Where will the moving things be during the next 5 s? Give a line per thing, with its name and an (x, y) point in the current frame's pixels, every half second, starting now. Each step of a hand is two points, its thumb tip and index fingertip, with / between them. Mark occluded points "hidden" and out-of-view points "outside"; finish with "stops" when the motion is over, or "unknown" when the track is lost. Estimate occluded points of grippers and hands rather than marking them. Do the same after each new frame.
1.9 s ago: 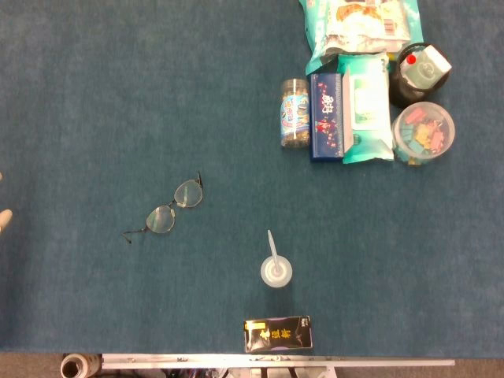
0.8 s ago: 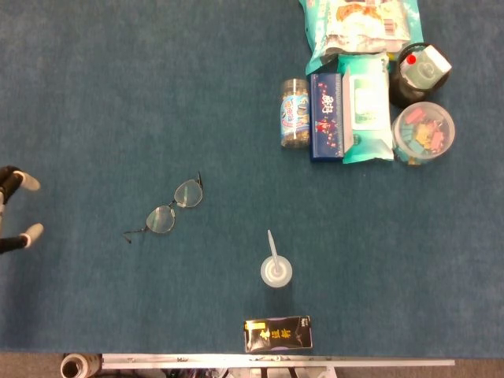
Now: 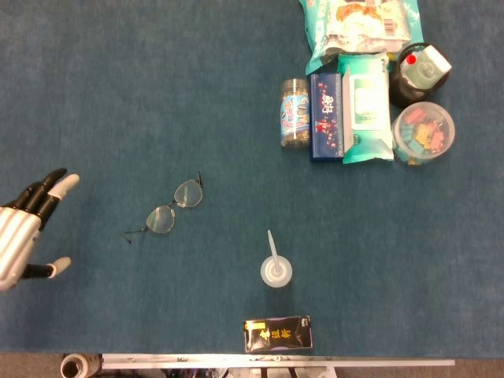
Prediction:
thin-framed eyeglasses: (170, 208) (170, 208) (170, 208) (170, 208) (170, 208) (170, 207) (167, 205) (164, 203) stops
five-fingered robot hand: (68, 261)/(77, 178) (107, 264)/(116, 183) (120, 258)/(128, 179) (135, 251)/(146, 173) (143, 243)/(154, 165) (140, 229)/(148, 155) (128, 216)/(134, 144) (119, 203)/(125, 133) (116, 200)/(121, 129) (108, 210)/(109, 133) (88, 206)/(83, 127)

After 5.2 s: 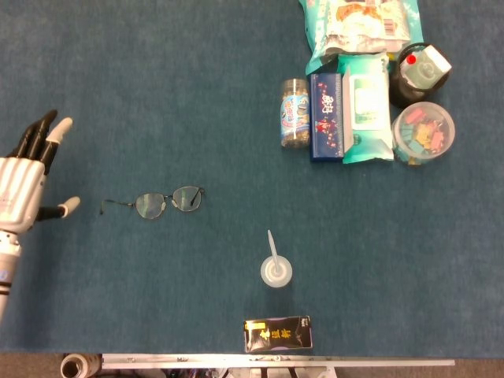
thin-framed eyeglasses: (161, 202) (161, 202) (165, 203) (168, 205) (170, 206) (172, 206) (172, 208) stops
five-fingered robot hand: (78, 199)/(70, 120) (98, 195)/(93, 114) (118, 197)/(115, 117) (136, 199)/(133, 120) (150, 202)/(150, 124) (160, 201)/(161, 126) (169, 201)/(173, 128) (170, 201)/(177, 128) (153, 193)/(155, 117) (154, 202)/(151, 119) (183, 214)/(185, 129)

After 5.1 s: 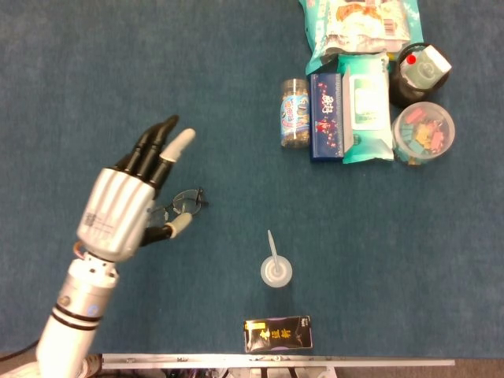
five-fingered robot hand: (190, 216)/(193, 132) (217, 213)/(227, 132) (228, 208)/(242, 130) (232, 200)/(247, 123) (223, 190)/(235, 114) (211, 187)/(217, 110) (200, 188)/(200, 111) (189, 189)/(187, 113) (190, 191)/(188, 115) (191, 192)/(189, 115) (178, 192)/(174, 116)

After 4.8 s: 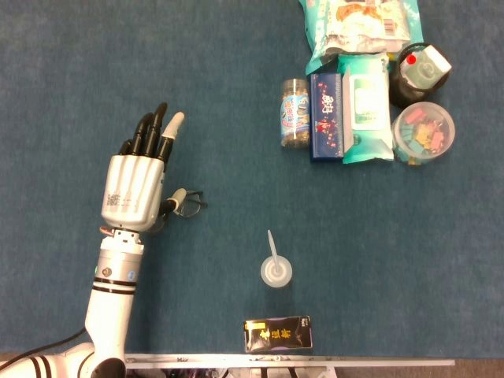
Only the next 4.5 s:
five-fingered robot hand: (184, 191)/(181, 114) (169, 195)/(162, 119) (162, 204)/(156, 130) (163, 207)/(158, 135) (162, 209)/(157, 137) (160, 210)/(158, 139) (160, 210)/(162, 142) (160, 211)/(163, 143) (135, 200)/(135, 129) (75, 189)/(75, 113)

